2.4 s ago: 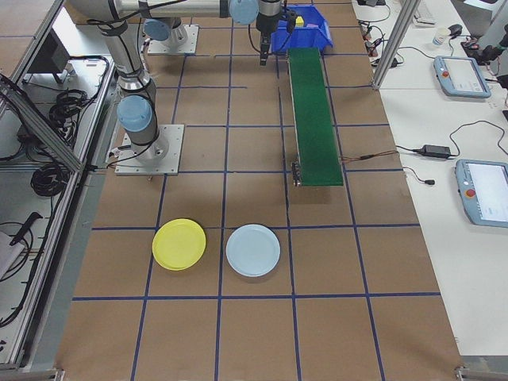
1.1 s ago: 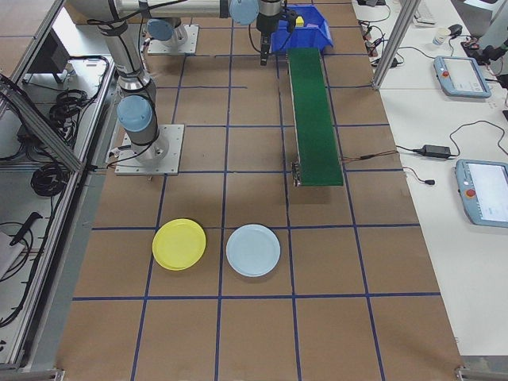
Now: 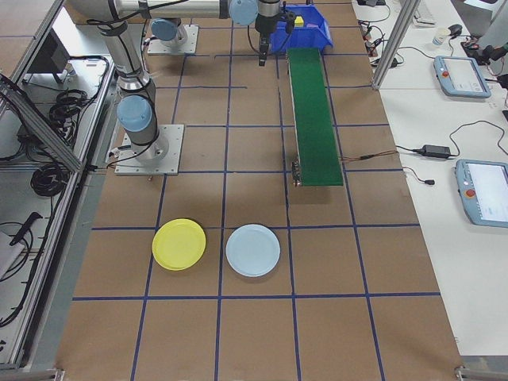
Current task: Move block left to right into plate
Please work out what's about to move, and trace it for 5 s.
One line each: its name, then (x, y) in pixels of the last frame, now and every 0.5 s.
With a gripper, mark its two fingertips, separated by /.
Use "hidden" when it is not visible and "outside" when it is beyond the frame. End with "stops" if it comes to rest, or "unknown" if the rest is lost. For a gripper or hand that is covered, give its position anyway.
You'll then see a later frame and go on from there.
purple block: (311, 29) (311, 29) (311, 29) (311, 29) (312, 23) (312, 14) (313, 5) (310, 22) (306, 43) (304, 52) (304, 57)
right gripper: outside outside (306, 17)/(306, 11) (309, 26)/(309, 20) (310, 23)/(310, 17) (311, 14)/(311, 9) (313, 6)/(313, 1) (310, 22)/(310, 17) (307, 42)/(306, 36) (306, 45)/(305, 38) outside

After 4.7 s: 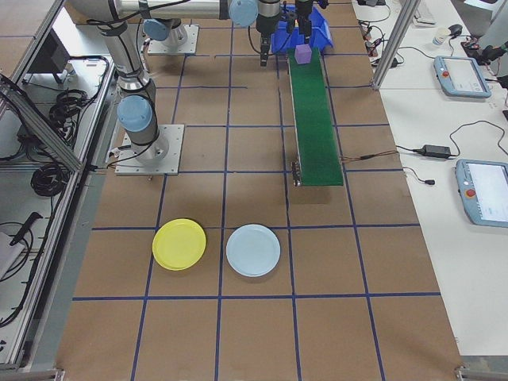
purple block: (303, 54) (304, 59) (304, 64) (305, 68) (306, 73) (306, 77) (307, 83) (308, 88) (309, 93) (310, 99) (310, 105)
yellow block: hidden hidden (298, 23) (298, 23) (298, 23) (298, 23) (298, 23) (300, 21) (307, 14) (314, 7) hidden
left gripper: (264, 66)/(264, 60) (264, 66)/(264, 60) (264, 66)/(264, 60) (264, 66)/(264, 60) (264, 66)/(264, 60) (264, 66)/(264, 60) (264, 66)/(264, 60) (264, 66)/(264, 60) (264, 66)/(264, 60) (268, 75)/(269, 69) (280, 97)/(280, 89)
right gripper: (306, 43)/(306, 36) outside outside outside (307, 11)/(307, 5) (306, 17)/(306, 11) (303, 22)/(303, 15) (302, 20)/(302, 14) (308, 11)/(308, 6) (314, 4)/(314, 0) outside

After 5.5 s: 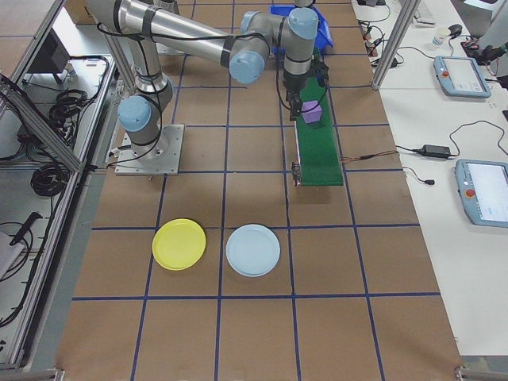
purple block: (311, 112) (312, 118) (313, 124) (313, 130) (314, 136) (314, 138) (313, 139) (312, 142) (310, 146) (305, 152) (294, 170)
yellow block: hidden hidden hidden (307, 58) (308, 64) (309, 69) (310, 73) (311, 77) (312, 82) hidden hidden
left gripper: (293, 121)/(293, 112) (301, 128)/(300, 119) (310, 136)/(308, 126) (318, 144)/(316, 133) (328, 149)/(322, 137) (328, 150)/(322, 139) (326, 151)/(320, 140) (322, 152)/(316, 141) (316, 153)/(312, 143) (309, 158)/(307, 148) (298, 175)/(297, 164)

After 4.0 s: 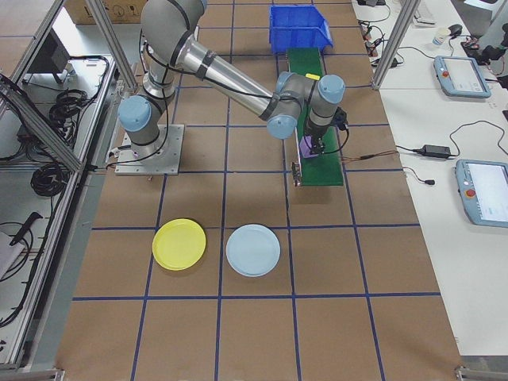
purple block: (310, 146) (304, 153) (293, 171) (274, 208) (264, 227) (253, 237) (245, 245) stops
yellow block: (312, 82) hidden hidden (313, 98) (313, 102) (314, 109) (315, 116) (315, 123) (316, 130) (317, 135) (318, 141)
left gripper: (316, 153)/(312, 143) (309, 158)/(307, 148) (297, 177)/(296, 166) (277, 216)/(277, 204) (268, 235)/(265, 222) (265, 239)/(262, 227) (267, 236)/(264, 224) (290, 201)/(288, 188) (313, 165)/(312, 152) (320, 154)/(320, 141) (320, 155)/(320, 143)

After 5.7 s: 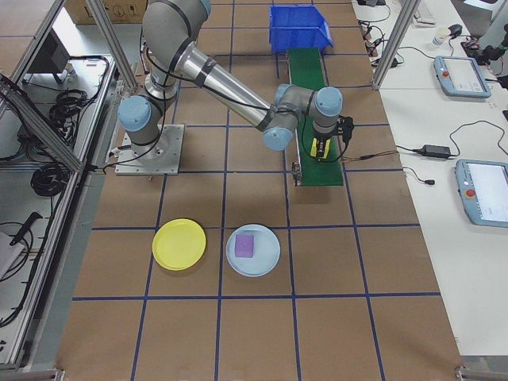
yellow block: (320, 148) (311, 150) (282, 168) (240, 197) (206, 218) (190, 230) (185, 236) (180, 242) stops
left gripper: (320, 157)/(321, 144) (312, 157)/(312, 145) (282, 175)/(283, 163) (239, 205)/(241, 193) (202, 226)/(205, 214) (184, 236)/(188, 224) (179, 242)/(183, 229) (175, 247)/(178, 234) (194, 237)/(197, 224) (237, 213)/(238, 201) (268, 158)/(269, 148)

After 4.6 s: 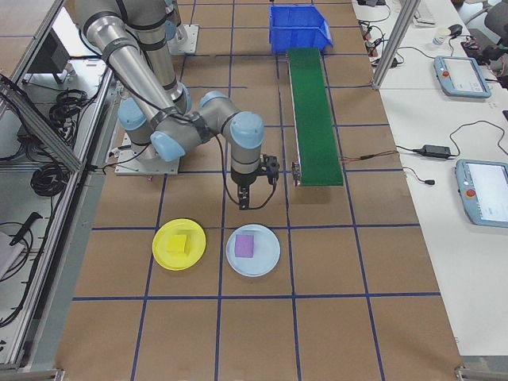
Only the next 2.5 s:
left gripper: (244, 210)/(244, 198) (272, 149)/(274, 140) (277, 106)/(278, 98) (277, 73)/(278, 66) (275, 67)/(276, 61) (272, 62)/(273, 56)

